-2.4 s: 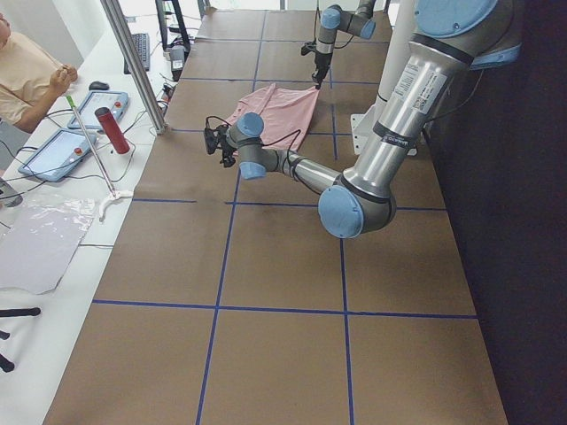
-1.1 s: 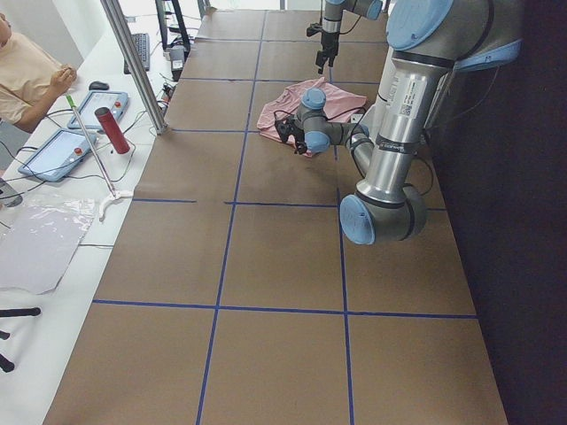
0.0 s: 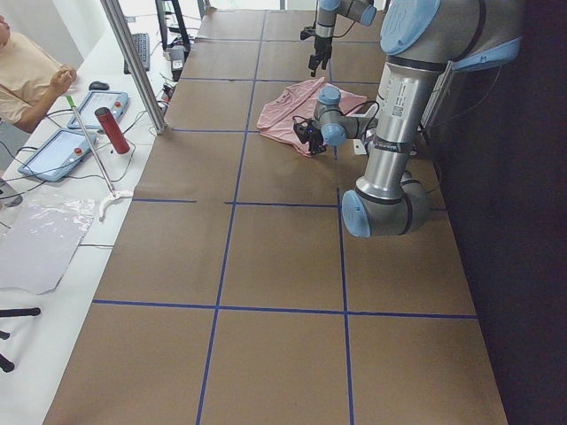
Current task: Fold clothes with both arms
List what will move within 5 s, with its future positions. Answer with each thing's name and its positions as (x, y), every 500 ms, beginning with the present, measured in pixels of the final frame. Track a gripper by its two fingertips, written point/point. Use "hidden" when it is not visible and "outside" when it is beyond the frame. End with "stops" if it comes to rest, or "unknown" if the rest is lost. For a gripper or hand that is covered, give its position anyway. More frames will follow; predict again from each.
pink shirt: (308, 113) (301, 115) (294, 117) (279, 125) (262, 133) stops
robot's left gripper: (313, 156)/(310, 150) (307, 153)/(307, 153) (274, 145)/(274, 145) (223, 144)/(223, 144) (205, 144)/(204, 140) (220, 146)/(218, 134) stops
robot's right gripper: (314, 77)/(323, 70) (313, 77)/(323, 70) (310, 74)/(320, 68) (308, 75)/(318, 69) (305, 81)/(315, 75) (304, 102)/(314, 95) (305, 112)/(315, 105) (309, 116)/(318, 109) (311, 118)/(320, 112) (312, 120)/(319, 114) (315, 118)/(316, 117)

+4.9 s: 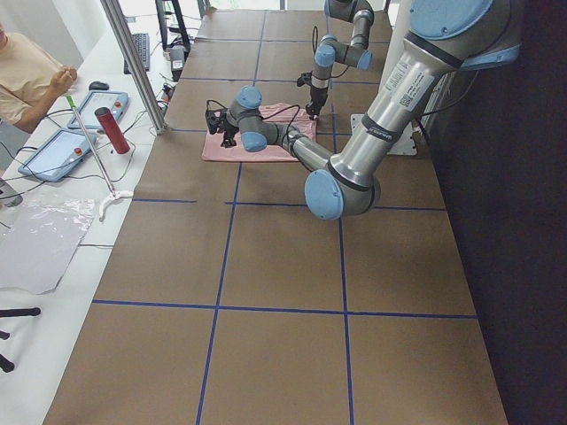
robot's left gripper: (223, 146)/(221, 134) (224, 145)/(221, 133) (255, 145)/(251, 133) (305, 153)/(298, 141) (320, 160)/(313, 148) (324, 161)/(316, 150) (323, 159)/(317, 151) (320, 156)/(320, 155) (324, 140)/(324, 140) (304, 115)/(304, 115) (266, 124)/(266, 124)
robot's right gripper: (315, 118)/(317, 117) (316, 117)/(316, 116) (317, 112)/(317, 111) (317, 110)/(317, 110) (317, 110)/(317, 109) (317, 109)/(317, 109) (317, 109)/(317, 109) (317, 109)/(317, 109) (320, 99)/(320, 99) (301, 86)/(302, 86) (266, 90)/(267, 90)

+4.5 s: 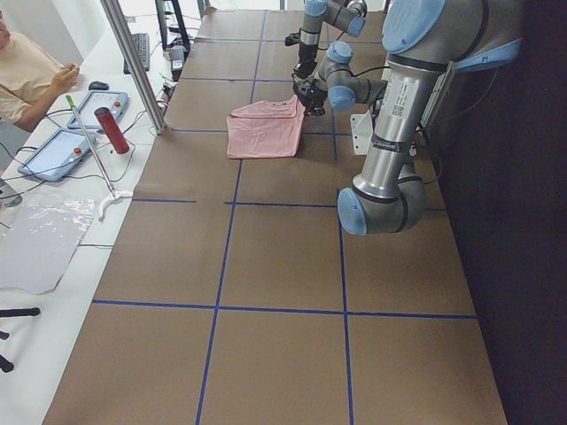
robot's left gripper: (305, 115)/(304, 115) (266, 124)/(266, 123) (249, 134)/(249, 133) (220, 154)/(219, 148) (213, 158)/(213, 139) (195, 190)/(204, 170) (184, 243)/(201, 220) (199, 265)/(216, 237) (244, 296)/(255, 264) (258, 308)/(265, 275) (248, 298)/(256, 267)
robot's right gripper: (302, 86)/(302, 86) (267, 90)/(267, 90) (249, 99)/(250, 98) (226, 109)/(231, 107) (216, 92)/(228, 86) (223, 55)/(231, 50) (239, 23)/(242, 17) (266, 12)/(267, 5) (277, 7)/(278, 0) (280, 9)/(282, 2) (283, 13)/(283, 6)

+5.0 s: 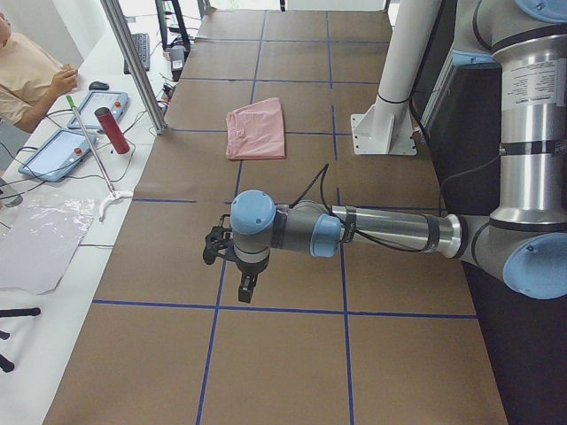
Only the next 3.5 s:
robot's left gripper: (248, 297)/(256, 266) (261, 302)/(269, 272) (262, 289)/(269, 258) (271, 293)/(277, 262) (272, 292)/(278, 262) (267, 286)/(274, 256) (266, 284)/(273, 254) (266, 282)/(273, 252)

